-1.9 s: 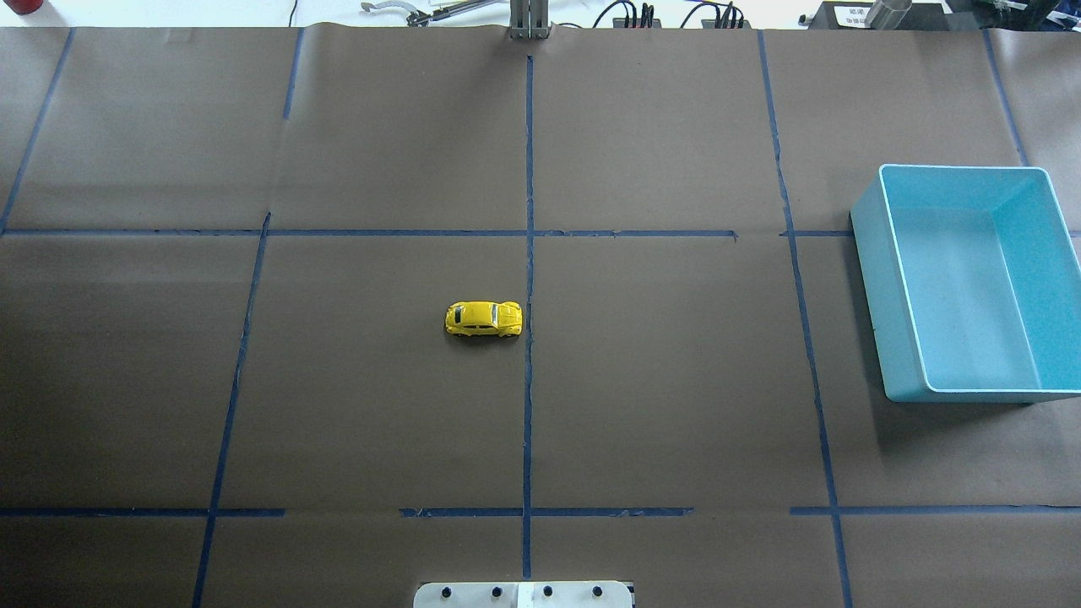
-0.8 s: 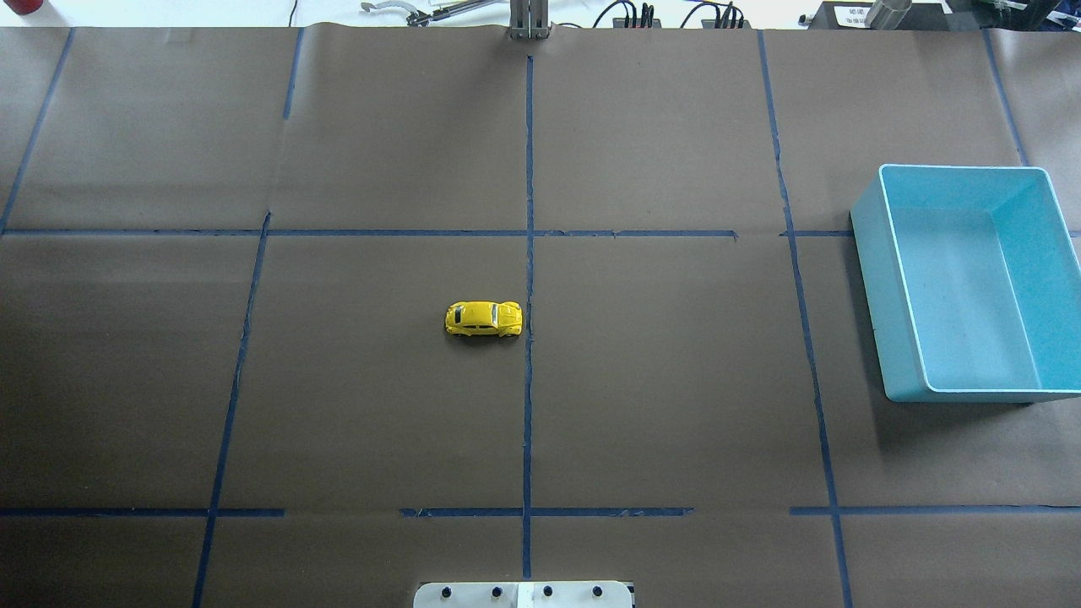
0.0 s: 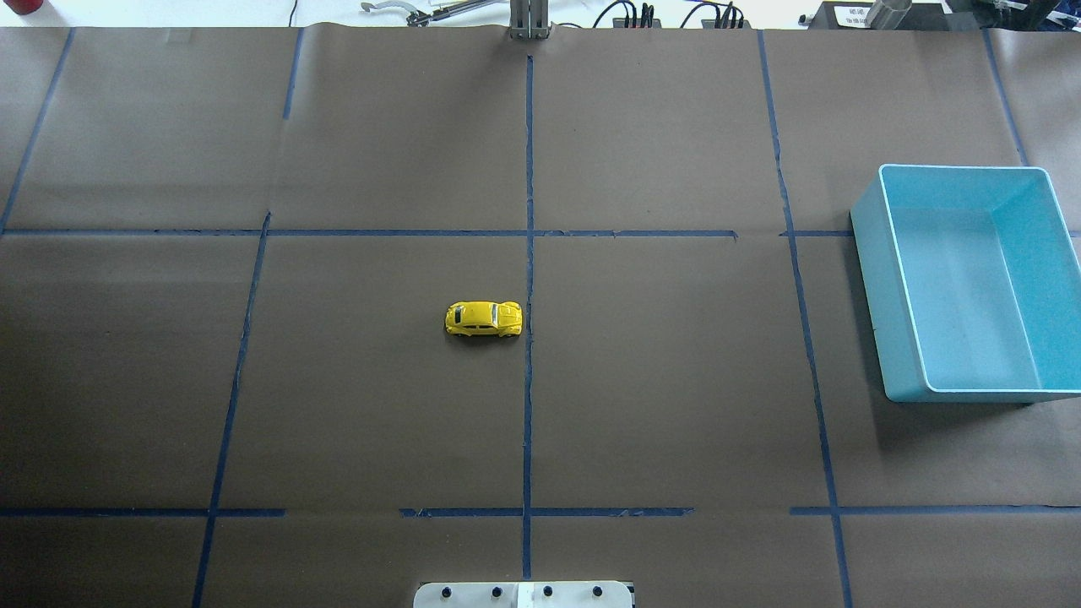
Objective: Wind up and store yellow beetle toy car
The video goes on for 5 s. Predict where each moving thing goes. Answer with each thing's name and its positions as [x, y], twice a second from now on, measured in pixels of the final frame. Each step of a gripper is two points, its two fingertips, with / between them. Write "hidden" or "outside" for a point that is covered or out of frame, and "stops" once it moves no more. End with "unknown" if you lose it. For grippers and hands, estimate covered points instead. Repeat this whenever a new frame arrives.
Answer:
robot's left gripper: outside outside outside/[49, 190] [161, 151]/[201, 192] [258, 162]/[290, 210] [353, 207]/[381, 259] [439, 226]/[456, 284] [484, 243]/[489, 306] [497, 277]/[500, 338] [504, 283]/[507, 342] [511, 283]/[514, 341]

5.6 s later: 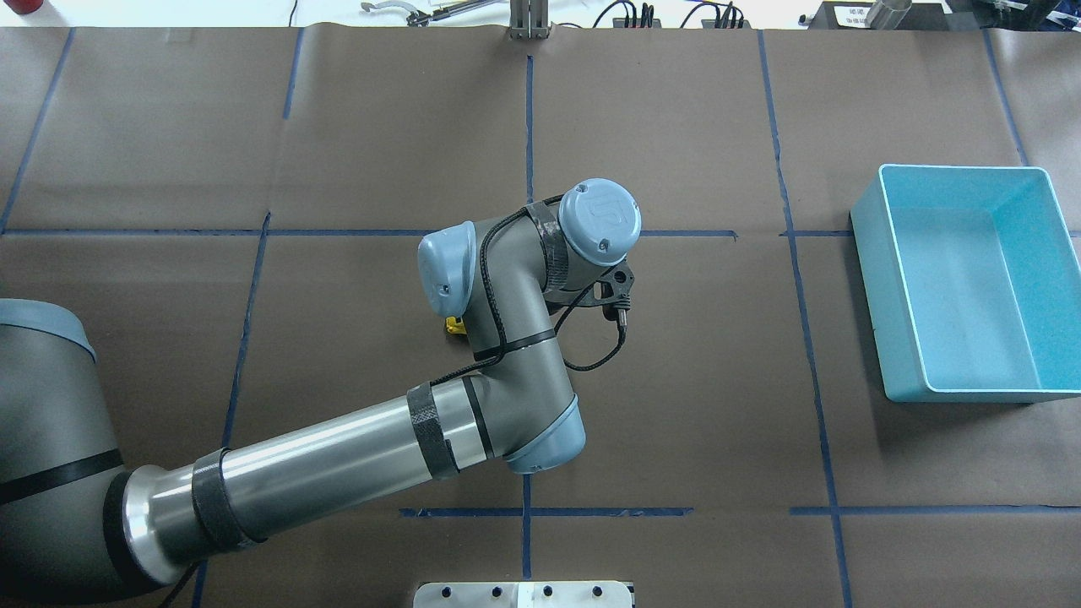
yellow beetle toy car: [483, 317] [483, 317] [483, 317] [483, 317] [483, 317] [483, 317] hidden hidden hidden [554, 348] [544, 349]
robot's left gripper: [520, 292]/[521, 350] [517, 286]/[517, 344] [515, 287]/[515, 345] [512, 290]/[513, 344] [512, 294]/[510, 342] [513, 304]/[511, 337] [518, 303]/[516, 335] [542, 305]/[537, 338] [578, 329]/[572, 362] [585, 337]/[579, 370] [569, 340]/[562, 373]

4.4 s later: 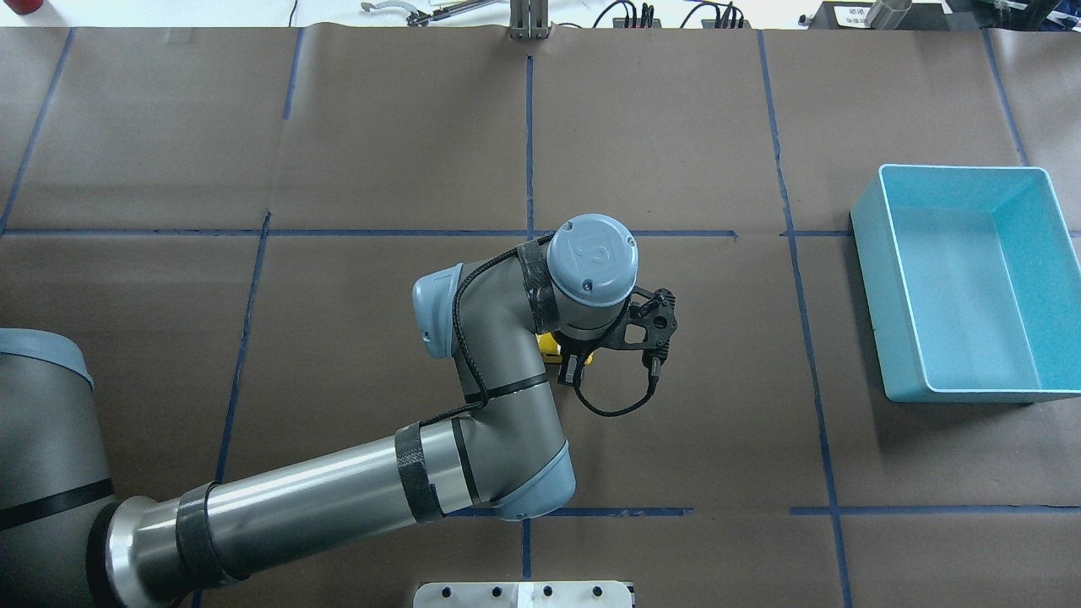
yellow beetle toy car: [556, 348] [546, 349] [509, 350] [476, 351] [447, 354] [429, 355] [513, 363] [773, 384] [823, 389] [846, 392] [846, 392]
robot's left gripper: [586, 336]/[579, 370] [575, 340]/[568, 373] [538, 340]/[531, 373] [510, 339]/[503, 372] [482, 344]/[474, 377] [454, 345]/[446, 379] [424, 303]/[411, 363] [371, 305]/[354, 366] [318, 300]/[298, 364] [213, 278]/[197, 347] [43, 220]/[60, 286]
robot's right gripper: outside outside outside outside outside outside outside outside outside outside [1054, 205]/outside

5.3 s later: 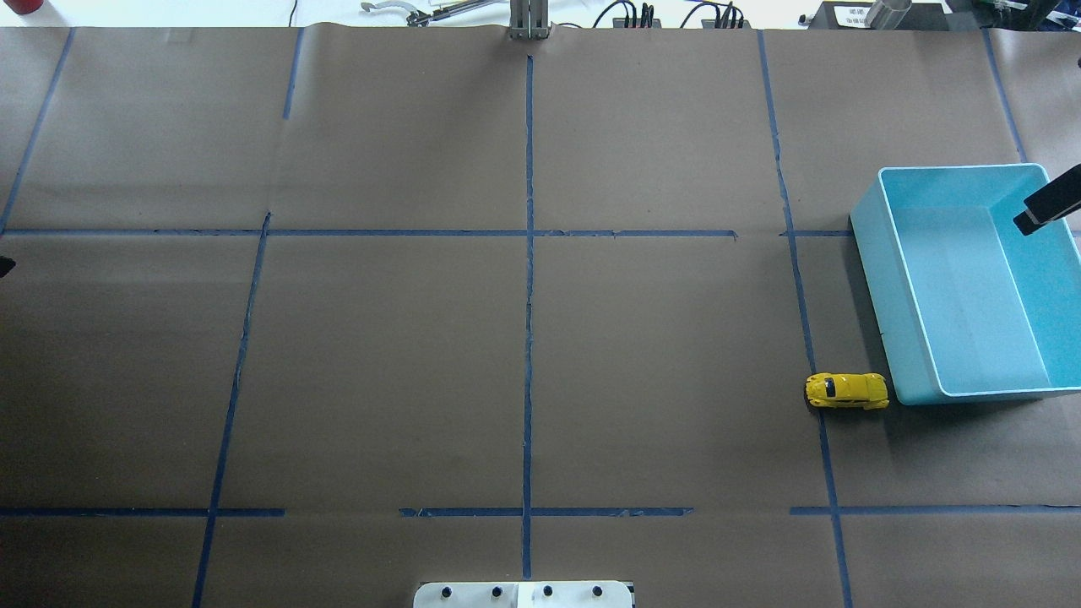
robot's left gripper: outside/[28, 273] outside outside outside outside outside outside outside stops
robot's right gripper: [1023, 225]/outside [965, 252]/[1006, 203] [857, 334]/[878, 272] [834, 384]/[838, 315] [873, 414]/[863, 345] [882, 425]/[866, 358] [873, 426]/[855, 361] [868, 425]/[850, 362] [869, 431]/[851, 370] [860, 418]/[851, 388] [859, 416]/[849, 385]

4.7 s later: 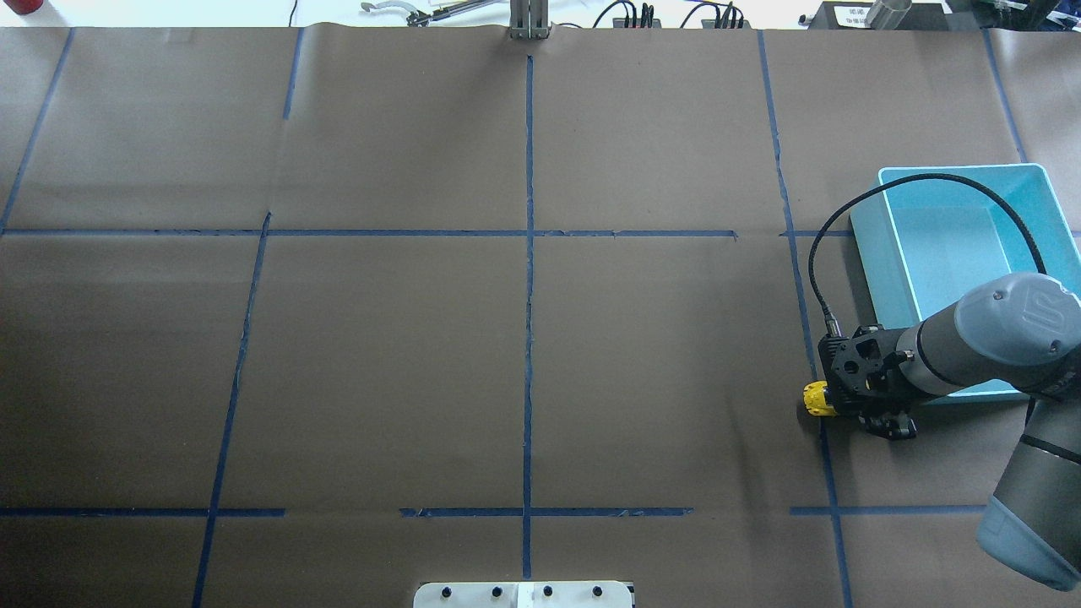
yellow beetle toy car: [844, 399] [851, 379] [946, 323] [1029, 294] [1008, 291] [977, 311] [966, 313] stops
robot's right gripper: [859, 418]/[850, 388] [864, 401]/[855, 368] [932, 319]/[920, 284] [1039, 310]/[1022, 277] [1026, 310]/[1012, 280] [990, 328]/[978, 300] [982, 327]/[971, 300] [981, 329]/[964, 289] [1009, 306]/[989, 247] [1078, 281]/outside outside

